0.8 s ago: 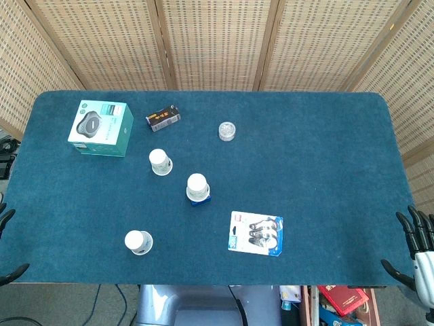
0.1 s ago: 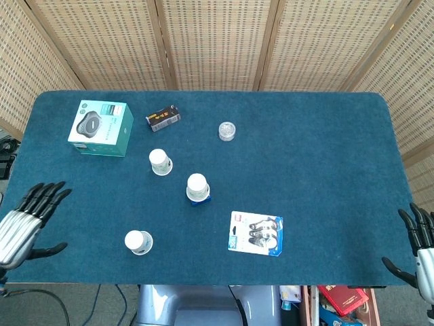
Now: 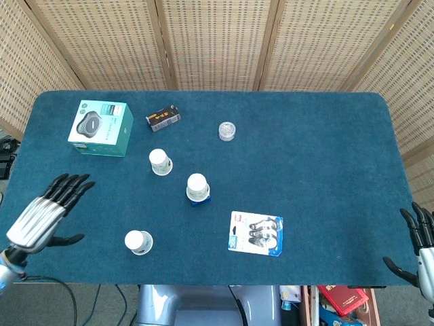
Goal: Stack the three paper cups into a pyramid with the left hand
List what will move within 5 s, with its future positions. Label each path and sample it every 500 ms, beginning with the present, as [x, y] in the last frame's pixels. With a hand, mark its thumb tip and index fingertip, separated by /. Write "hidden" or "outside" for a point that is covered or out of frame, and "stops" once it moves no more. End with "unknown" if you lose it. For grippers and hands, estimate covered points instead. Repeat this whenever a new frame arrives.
white paper cup: [198, 187] [198, 187] [198, 187] [200, 186] [201, 186] [186, 220] [170, 242] stops
left robot hand: [83, 236]/[94, 183] [163, 211]/[183, 166] [187, 198]/[204, 161] [194, 194]/[205, 166] [196, 194]/[205, 168] [179, 227]/[192, 203] [163, 248]/[179, 226] [163, 251]/[180, 231] [155, 251]/[180, 227] [146, 237]/[170, 200] [141, 200]/[156, 156]
right robot hand: [384, 257]/[401, 209] [392, 255]/[414, 206] [398, 254]/[423, 203] [403, 252]/[430, 202] [401, 252]/[427, 202] [395, 254]/[418, 203] [393, 255]/[415, 204] [391, 255]/[412, 205] [392, 255]/[414, 205] [391, 255]/[412, 206] [390, 254]/[409, 204]

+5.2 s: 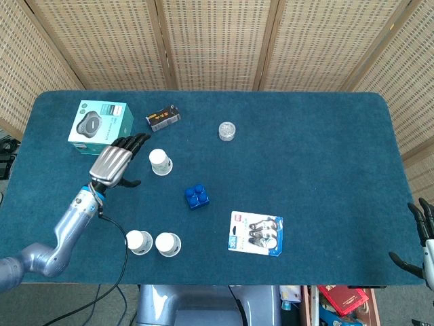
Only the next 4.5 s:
white paper cup: [161, 162] [161, 162] [161, 162] [162, 158] [151, 176] [141, 215] [145, 237] [150, 240] stops
left robot hand: [140, 182]/[150, 136] [154, 175]/[161, 139] [160, 170]/[163, 145] [160, 165]/[163, 141] [146, 184]/[154, 160] [133, 224]/[147, 200] [138, 246]/[153, 223] [142, 249]/[164, 221] [114, 244]/[133, 206] [48, 234]/[38, 191]
right robot hand: [390, 253]/[408, 204] [390, 250]/[409, 200] [395, 247]/[416, 198] [395, 247]/[417, 198] [394, 248]/[416, 199] [394, 248]/[416, 199] [397, 249]/[421, 200] [399, 249]/[424, 200] [399, 250]/[423, 201] [397, 253]/[420, 203]

